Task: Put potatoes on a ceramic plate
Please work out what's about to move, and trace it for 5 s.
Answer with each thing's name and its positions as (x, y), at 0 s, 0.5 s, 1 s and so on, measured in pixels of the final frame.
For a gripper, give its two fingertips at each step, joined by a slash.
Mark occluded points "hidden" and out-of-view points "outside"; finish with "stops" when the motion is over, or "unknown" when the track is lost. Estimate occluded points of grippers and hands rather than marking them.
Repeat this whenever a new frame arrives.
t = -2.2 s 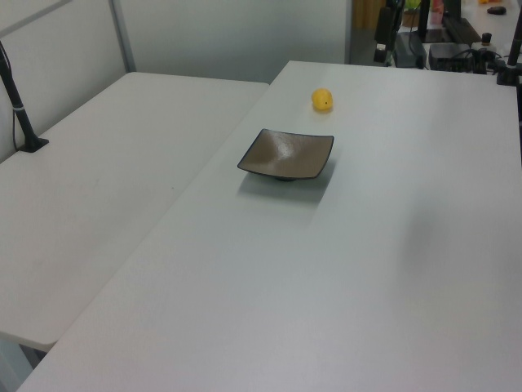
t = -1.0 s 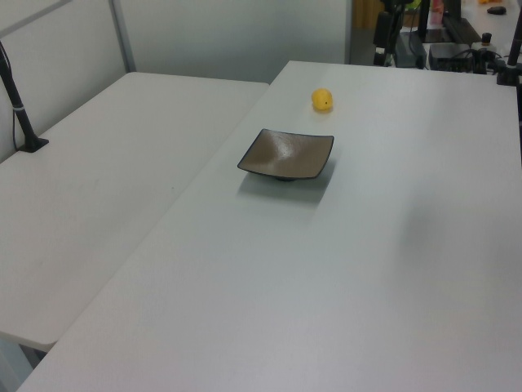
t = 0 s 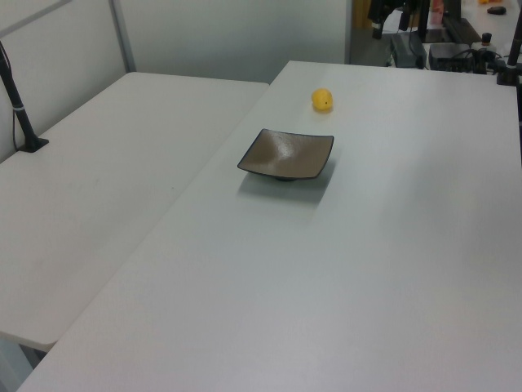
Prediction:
yellow potato: (322, 100) (322, 100) (322, 100) (322, 100) (322, 100) (322, 100) (322, 100) (322, 100) (321, 100) (321, 92) (317, 61)
gripper: (401, 30)/(377, 38) (372, 36)/(345, 42) (349, 47)/(323, 50) (342, 56)/(317, 58) (339, 71)/(316, 73) (338, 86)/(315, 88) (336, 90)/(314, 93) (335, 95)/(312, 98) (330, 96)/(314, 100) (328, 90)/(312, 94) (325, 58)/(309, 62)

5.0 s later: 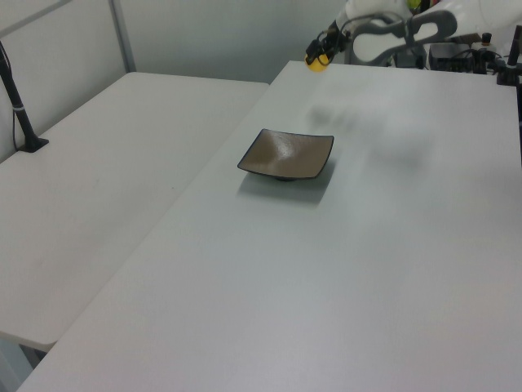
yellow potato: (317, 60) (314, 51) (317, 67) (318, 98) (301, 123) (290, 141) (287, 155) stops
gripper: (325, 57)/(309, 61) (322, 46)/(304, 48) (325, 61)/(310, 64) (325, 97)/(318, 105) (302, 118)/(296, 128) (290, 136)/(284, 147) (291, 149)/(285, 160) (292, 140)/(284, 156) (308, 112)/(301, 126) (375, 69)/(364, 81) (423, 51)/(403, 64)

